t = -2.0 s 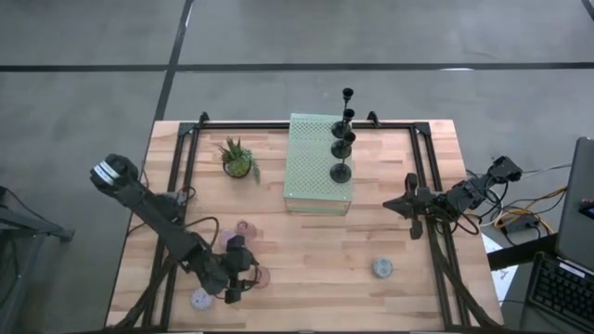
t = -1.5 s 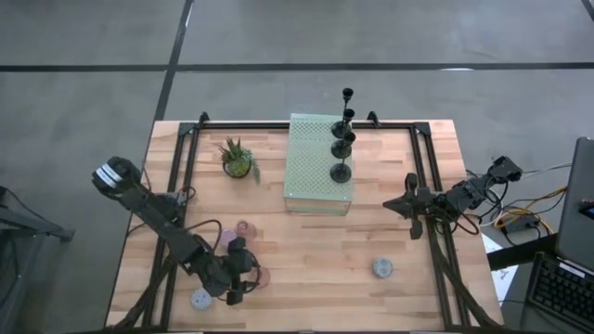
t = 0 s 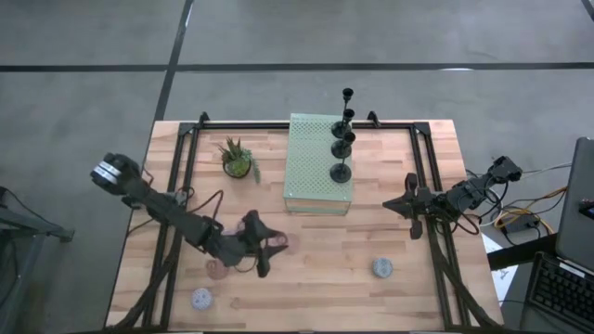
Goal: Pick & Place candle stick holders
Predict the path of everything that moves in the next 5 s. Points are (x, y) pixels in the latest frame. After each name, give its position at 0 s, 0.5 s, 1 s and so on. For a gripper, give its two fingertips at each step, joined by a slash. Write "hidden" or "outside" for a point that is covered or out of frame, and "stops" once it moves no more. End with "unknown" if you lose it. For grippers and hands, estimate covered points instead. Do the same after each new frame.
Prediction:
pink glass candlestick holder: (278, 241) (288, 198) (299, 154) (305, 134) (312, 127) (316, 125) (316, 124) (316, 124) (318, 125) stops
robot's left gripper: (285, 234)/(288, 245) (298, 191)/(303, 201) (296, 140)/(303, 148) (300, 122)/(307, 127) (310, 115)/(317, 121) (314, 112)/(321, 118) (314, 111)/(321, 117) (314, 111)/(321, 117) (318, 115)/(325, 121) stops

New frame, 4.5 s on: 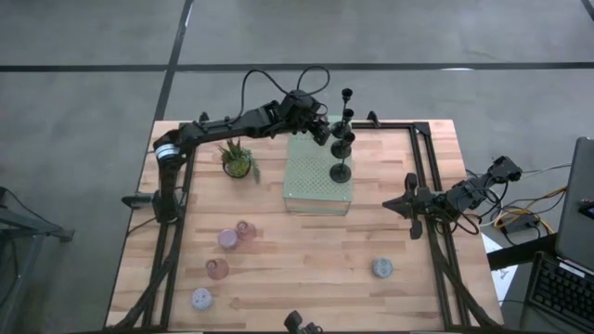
pink glass candlestick holder: (245, 231) (245, 231) (245, 231) (245, 231) (245, 231) (245, 231) (245, 231) (245, 231) (247, 231) (260, 231) (274, 218)
robot's left gripper: (320, 116)/(327, 122) (318, 112)/(328, 122) (309, 114)/(319, 129) (277, 169)/(280, 188) (245, 211)/(247, 229) (241, 218)/(244, 235) (243, 219)/(246, 234) (244, 221)/(246, 231) (247, 221)/(249, 231) (257, 220)/(258, 232) (270, 209)/(272, 221)

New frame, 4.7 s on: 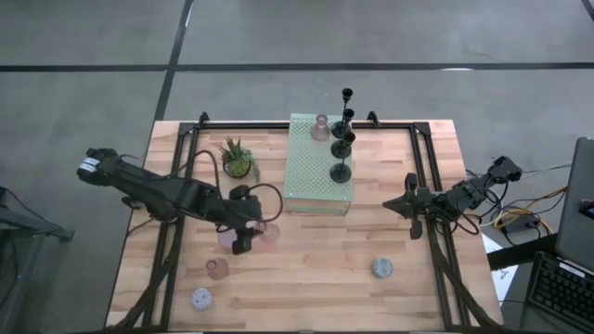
pink glass candlestick holder: (266, 231) (279, 209) (292, 187) (306, 163) (317, 146) stops
robot's left gripper: (262, 219)/(263, 231) (275, 203)/(276, 216) (288, 183)/(291, 195) (306, 145)/(312, 155) (312, 132)/(319, 141) (315, 129)/(322, 137) (316, 130)/(323, 138) (317, 131)/(323, 139) (318, 131)/(324, 139) (317, 130)/(325, 140) (320, 128)/(329, 141)

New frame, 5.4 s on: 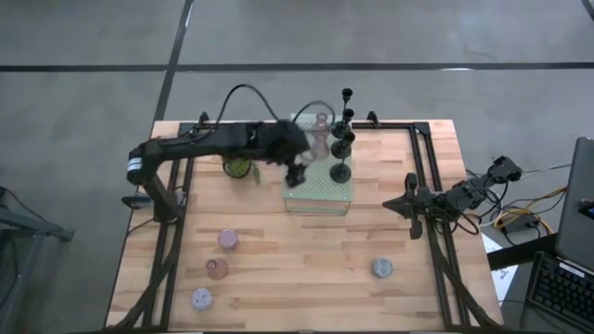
pink glass candlestick holder: (216, 268) (216, 268) (216, 268) (216, 268) (216, 268) (216, 268) (216, 268) (216, 268) (218, 268) (228, 262) (258, 235)
robot's left gripper: (302, 149)/(308, 166) (260, 210)/(262, 230) (216, 241)/(221, 259) (208, 253)/(214, 270) (205, 256)/(212, 272) (207, 259)/(212, 273) (209, 260)/(213, 270) (212, 260)/(216, 270) (218, 263)/(221, 274) (227, 267)/(230, 278) (262, 226)/(267, 237)

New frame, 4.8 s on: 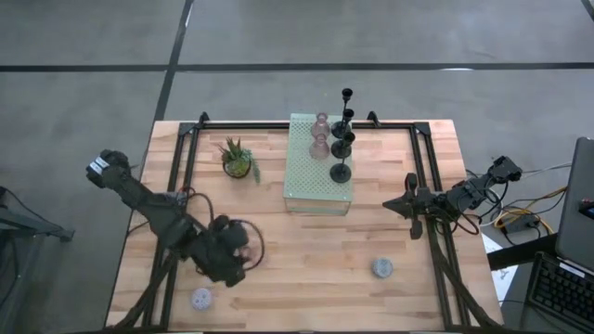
pink glass candlestick holder: (241, 254) (282, 206) (314, 173) (317, 170) (317, 170) (317, 169) (317, 169) (317, 171) stops
robot's left gripper: (247, 247)/(251, 259) (279, 190)/(285, 200) (304, 163)/(310, 173) (311, 163)/(317, 173) (313, 162)/(319, 171) (311, 161)/(317, 170) (312, 159)/(317, 168) (310, 161)/(315, 170) (317, 161)/(322, 171) (317, 160)/(323, 171) (312, 157)/(319, 173)

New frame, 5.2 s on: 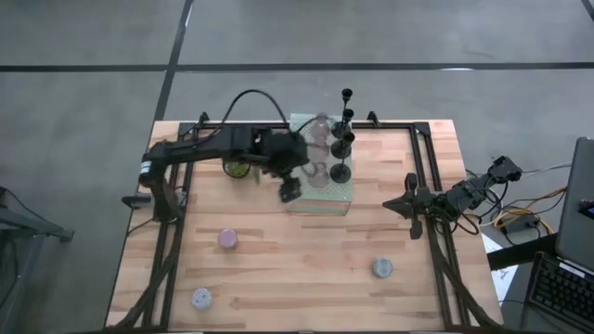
round pinkish-purple candle tin: (227, 238) hidden hidden hidden hidden hidden hidden hidden (256, 216) (274, 180) (286, 156)
robot's left gripper: (295, 165)/(300, 183) (247, 202)/(253, 225) (221, 228)/(229, 248) (221, 233)/(229, 252) (223, 227)/(230, 245) (225, 231)/(232, 247) (226, 231)/(234, 247) (229, 231)/(236, 247) (249, 218)/(255, 234) (269, 174)/(279, 187) (281, 136)/(294, 145)

